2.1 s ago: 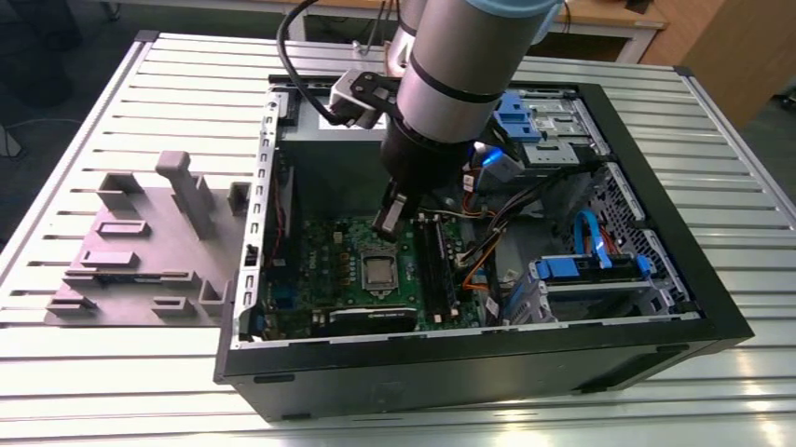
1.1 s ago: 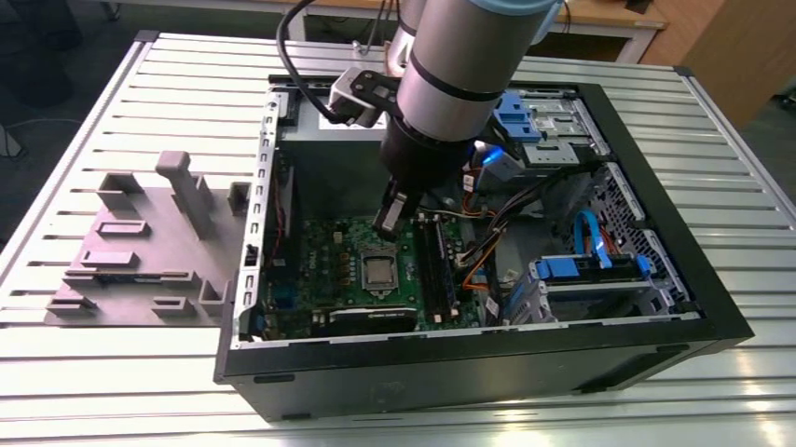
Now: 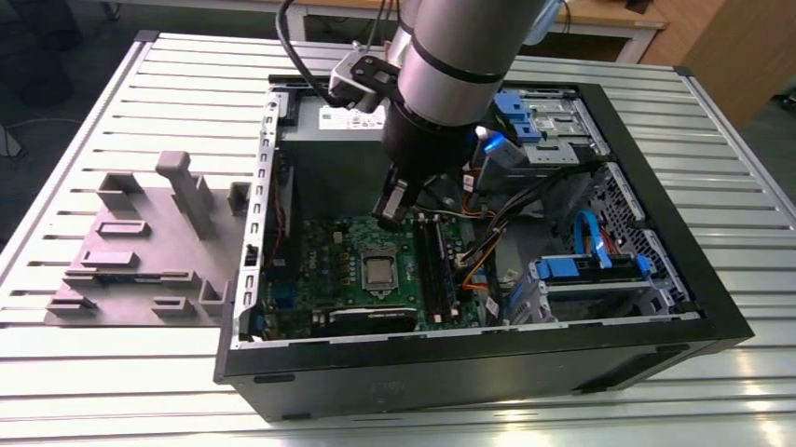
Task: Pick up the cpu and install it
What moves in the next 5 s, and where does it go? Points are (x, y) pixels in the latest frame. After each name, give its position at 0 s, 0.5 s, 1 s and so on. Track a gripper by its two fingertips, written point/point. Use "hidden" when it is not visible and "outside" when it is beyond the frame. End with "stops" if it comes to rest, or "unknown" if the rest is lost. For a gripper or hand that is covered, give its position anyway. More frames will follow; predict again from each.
gripper: (391, 233)/(391, 233) (391, 225)/(391, 225) (391, 218)/(391, 218) (391, 206)/(391, 206) (390, 201)/(390, 202) (390, 202)/(390, 202) (392, 202)/(392, 202) stops

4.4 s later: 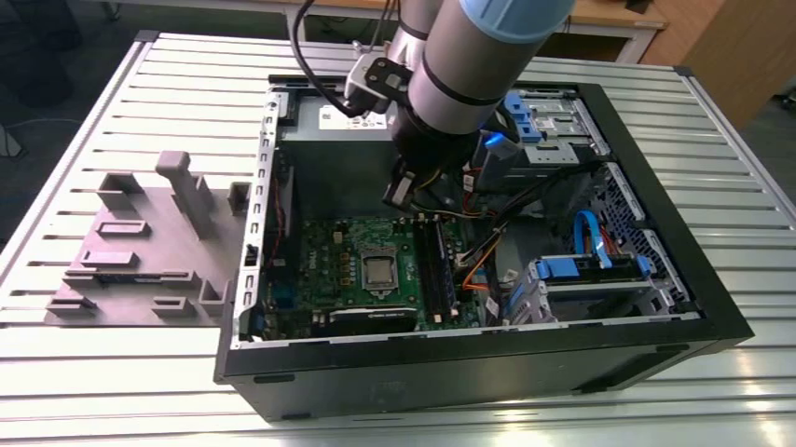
gripper: (398, 202)/(398, 203) (398, 203)/(398, 203) (398, 203)/(398, 203) (398, 201)/(398, 201) (398, 199)/(398, 199) (398, 200)/(398, 200) (398, 204)/(398, 204) (398, 203)/(398, 203) (399, 207)/(399, 207) (399, 217)/(399, 218) (400, 226)/(400, 226)

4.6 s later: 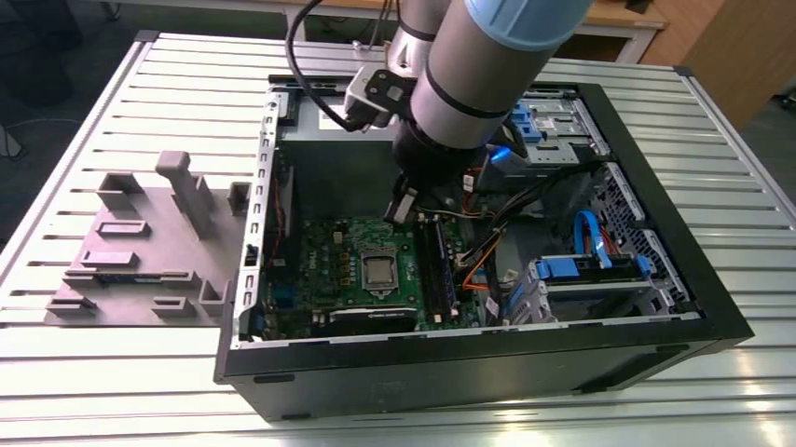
gripper: (400, 220)/(400, 220) (400, 227)/(400, 227) (400, 234)/(400, 234) (400, 240)/(400, 240) (400, 247)/(400, 247) stops

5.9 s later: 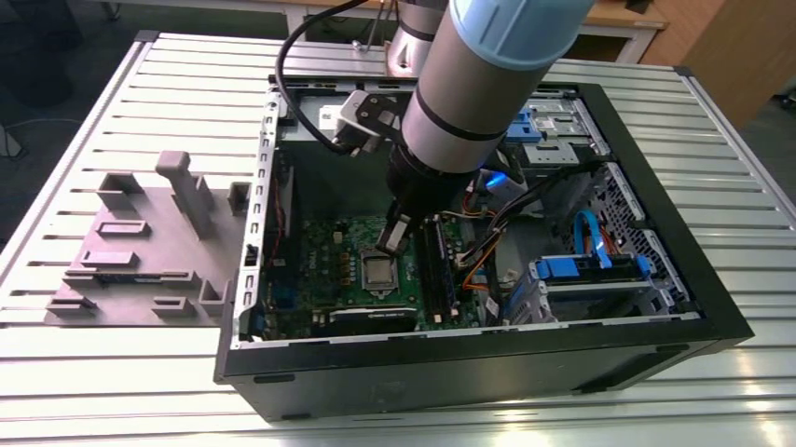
gripper: (395, 250)/(395, 250) (395, 248)/(395, 248) (395, 242)/(395, 242) (395, 233)/(395, 233) (395, 220)/(395, 221) (394, 212)/(394, 212) (394, 206)/(394, 206) stops

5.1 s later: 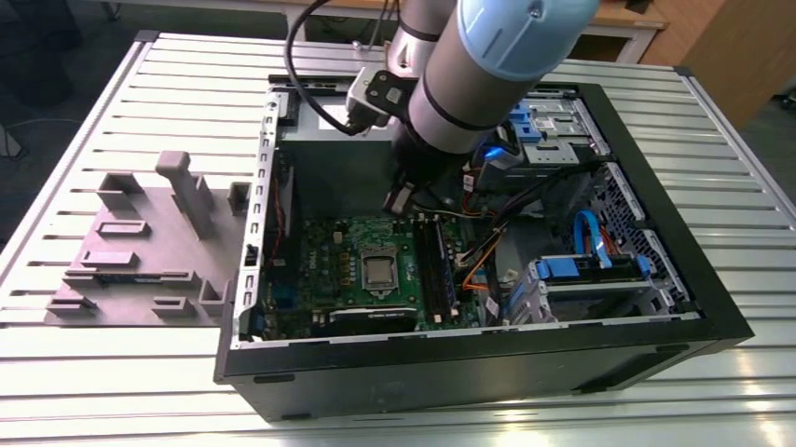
gripper: (399, 203)/(398, 203) (398, 210)/(398, 210) (398, 220)/(398, 220) (397, 228)/(397, 228) (397, 232)/(397, 232) (397, 233)/(397, 233) (398, 235)/(398, 235) (398, 238)/(398, 238) stops

